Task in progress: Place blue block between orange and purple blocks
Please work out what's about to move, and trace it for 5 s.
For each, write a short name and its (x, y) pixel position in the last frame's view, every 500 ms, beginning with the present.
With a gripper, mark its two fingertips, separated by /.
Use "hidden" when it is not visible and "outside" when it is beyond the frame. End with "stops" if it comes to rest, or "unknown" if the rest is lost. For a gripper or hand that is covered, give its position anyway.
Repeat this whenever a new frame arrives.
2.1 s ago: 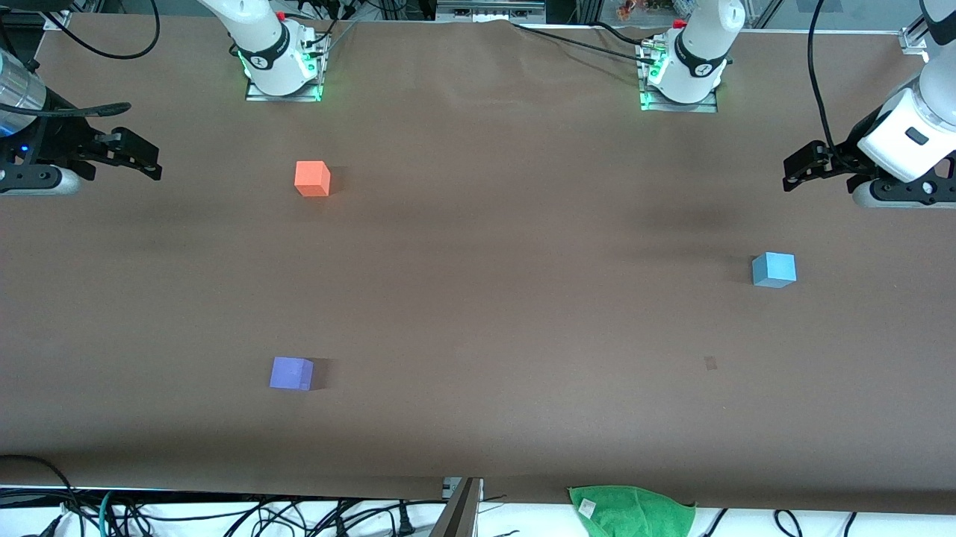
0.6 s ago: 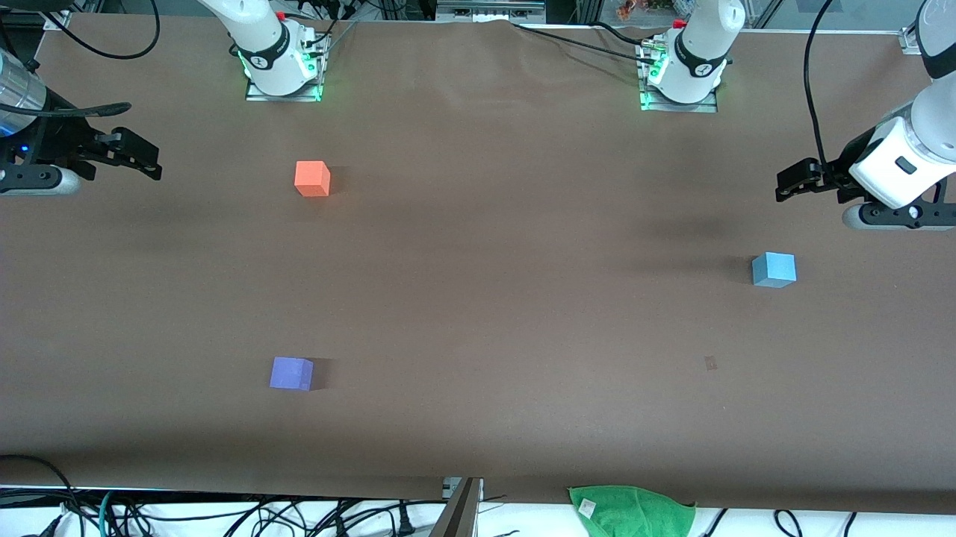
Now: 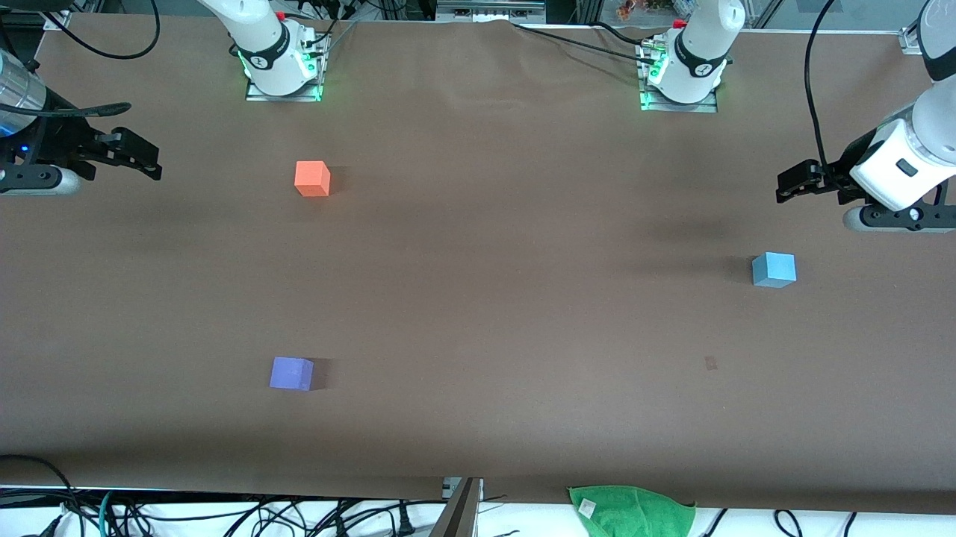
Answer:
light blue block: (774, 270) (774, 270) (774, 270) (774, 270) (774, 270) (774, 270) (774, 270) (776, 268) (779, 265) (738, 260) hidden
robot's left gripper: (780, 197)/(837, 197) (782, 207)/(838, 207) (821, 232)/(879, 230) (795, 289)/(843, 291) (757, 271)/(799, 273) (760, 274)/(802, 276) (756, 270)/(796, 273) (763, 276)/(788, 278) (773, 270)/(801, 274) (675, 257)/(704, 261) (522, 254)/(550, 252)

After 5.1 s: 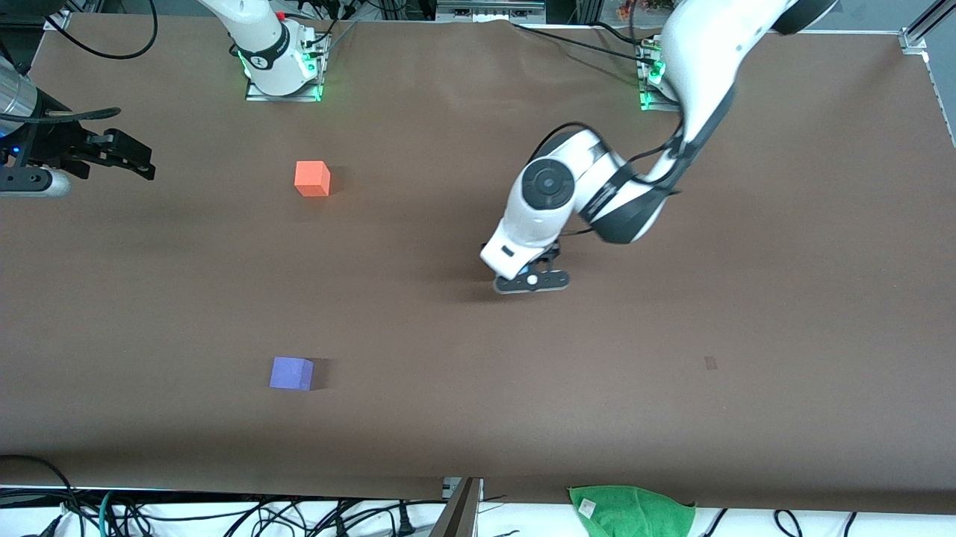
robot's left gripper: (500, 264)/(527, 263) (476, 274)/(502, 273) (476, 280)/(517, 276) (557, 260)/(605, 245) (688, 253)/(748, 243) (759, 240)/(819, 242) (806, 214)/(867, 217) (798, 206)/(858, 209) stops
robot's right gripper: (90, 173)/(150, 174) (91, 173)/(150, 174) (91, 173)/(150, 174) (97, 184)/(156, 184) (138, 216)/(193, 215) (209, 242)/(259, 235) (325, 268)/(371, 264) (436, 265)/(478, 267) (474, 262)/(513, 266) (471, 270)/(510, 273) (471, 277)/(506, 280)

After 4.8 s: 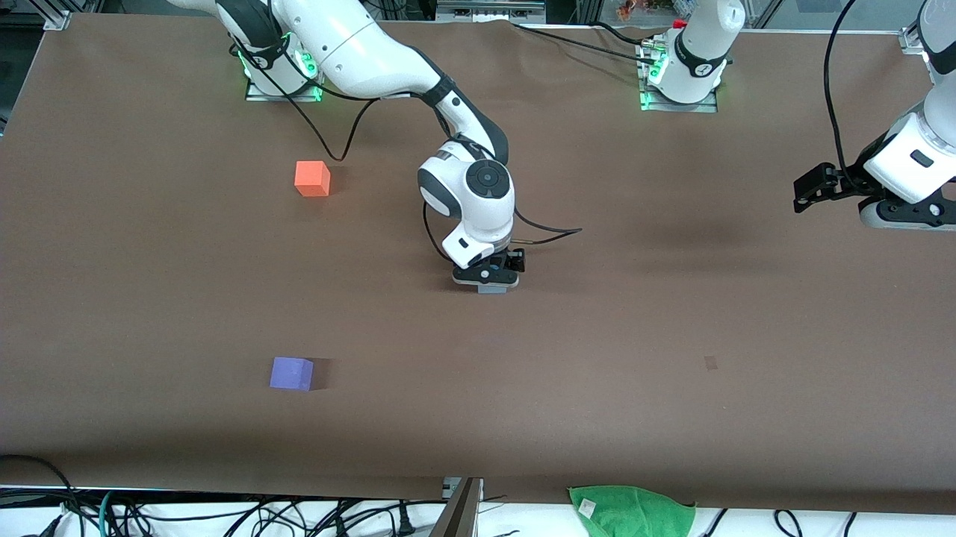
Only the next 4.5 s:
light blue block: (491, 276) (487, 280) (392, 316) (328, 286) (299, 264) stops
robot's right gripper: (469, 273)/(508, 276) (470, 284)/(495, 285) (377, 316)/(404, 314) (288, 292)/(315, 291) (287, 262)/(312, 263) (288, 264)/(312, 266) (279, 264)/(317, 267) (253, 264)/(296, 268) (193, 207)/(247, 211) (145, 186)/(204, 188)

